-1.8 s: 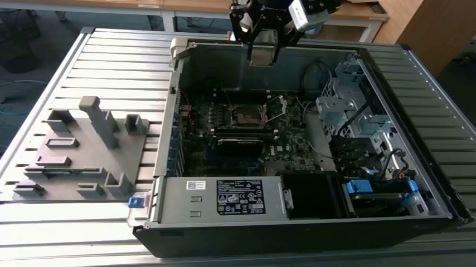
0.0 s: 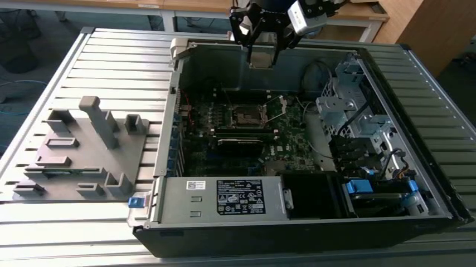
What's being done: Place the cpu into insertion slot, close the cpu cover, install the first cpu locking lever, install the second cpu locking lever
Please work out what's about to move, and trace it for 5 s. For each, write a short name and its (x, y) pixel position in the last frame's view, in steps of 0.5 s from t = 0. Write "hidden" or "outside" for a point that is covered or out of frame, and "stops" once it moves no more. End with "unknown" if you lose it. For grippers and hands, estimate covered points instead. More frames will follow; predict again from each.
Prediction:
silver cpu chip: (261, 60) (261, 61) (260, 62) (260, 63) (260, 63) (260, 63) (260, 64) (260, 65) (260, 67) stops

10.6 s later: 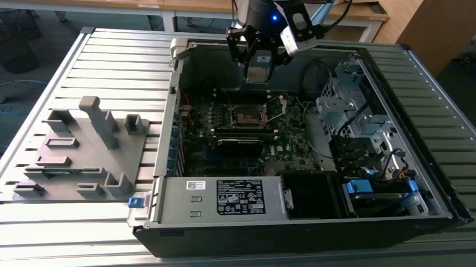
silver cpu chip: (257, 75) (257, 75) (257, 76) (257, 77) (257, 77) (257, 78) (256, 79) (256, 81) stops

